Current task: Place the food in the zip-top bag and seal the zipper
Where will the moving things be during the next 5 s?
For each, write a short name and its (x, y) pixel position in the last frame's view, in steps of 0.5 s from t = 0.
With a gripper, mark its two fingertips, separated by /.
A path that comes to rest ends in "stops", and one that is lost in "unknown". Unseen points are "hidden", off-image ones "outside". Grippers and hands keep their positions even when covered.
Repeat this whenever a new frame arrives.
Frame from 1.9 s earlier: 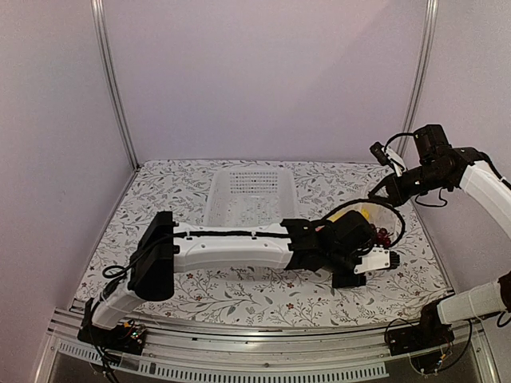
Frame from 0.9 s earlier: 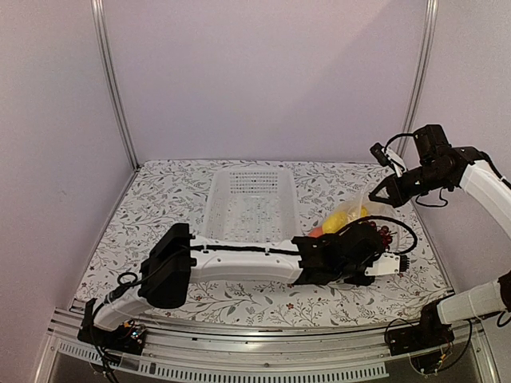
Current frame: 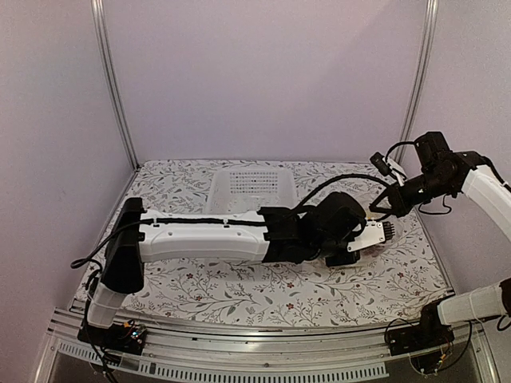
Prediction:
clear zip-top bag of toy food: (357, 227) (359, 227) (353, 224) (351, 225) (349, 226) (351, 230) (354, 236) (357, 241) stops
robot's left gripper: (356, 236)/(356, 236) (353, 233)/(353, 233) (355, 226)/(355, 226) (355, 222)/(355, 222) (357, 219)/(357, 219) (319, 203)/(336, 230) (301, 215)/(314, 234) (323, 209)/(329, 219) (331, 218)/(332, 220) (336, 216)/(337, 217) (339, 214)/(340, 216)
robot's right gripper: (371, 208)/(371, 208) (372, 196)/(378, 190) (384, 224)/(387, 208) (382, 228)/(381, 207) (369, 230)/(367, 215) (368, 228)/(368, 228) (380, 231)/(380, 231) (378, 233)/(378, 232) (373, 230)/(374, 216) (350, 232)/(351, 219) (345, 220)/(345, 218)

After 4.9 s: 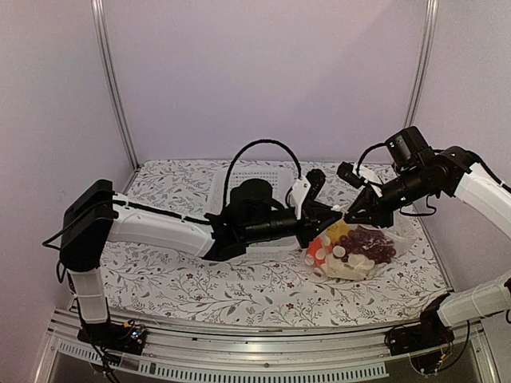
clear zip-top bag of toy food: (358, 245) (354, 249) (349, 253) (346, 254) (344, 252) (343, 251) (345, 252) (343, 255) (342, 255) (336, 257) (327, 260)
robot's left gripper: (340, 214)/(341, 216) (327, 219)/(335, 231) (331, 221)/(336, 230) (334, 226)/(334, 226) (332, 224)/(334, 228) (332, 223)/(333, 224) (328, 227)/(328, 227) (327, 231)/(327, 231) (325, 230)/(325, 230) (324, 230)/(324, 230) (309, 234)/(309, 234)
robot's right gripper: (346, 220)/(347, 217) (344, 224)/(344, 223) (346, 235)/(346, 234) (346, 239)/(347, 224) (346, 216)/(347, 216) (344, 222)/(345, 219) (336, 214)/(335, 199) (325, 226)/(324, 213) (323, 225)/(322, 218) (321, 225)/(321, 222) (320, 227)/(320, 224)

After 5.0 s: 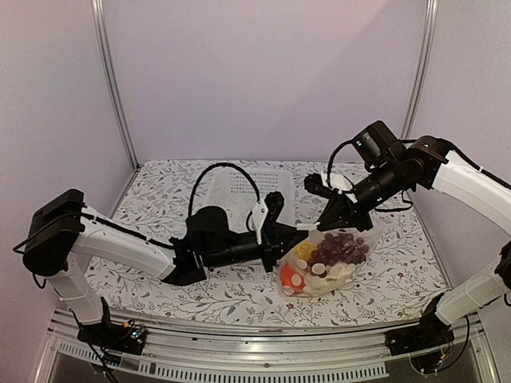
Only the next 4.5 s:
clear zip-top bag of toy food: (327, 260) (304, 264) (289, 267) (289, 268) (288, 268) (288, 269) (312, 250) (332, 239) (335, 241) (335, 258)
white perforated plastic basket: (248, 210) (241, 211) stops
robot's left gripper: (308, 234)/(308, 234) (272, 236)/(272, 236) (247, 240)/(247, 240) (245, 242)/(245, 242) (246, 240)/(246, 240) (253, 238)/(253, 238) (251, 221)/(261, 233) (252, 210)/(264, 223) (249, 216)/(261, 231) (191, 172)/(220, 181)
robot's right gripper: (320, 227)/(320, 225) (321, 229)/(321, 226) (329, 231)/(329, 229) (330, 230)/(330, 228) (344, 238)/(342, 223) (334, 246)/(331, 231) (340, 226)/(340, 225) (368, 164)/(368, 164) (366, 262)/(366, 251) (367, 211)/(377, 182)

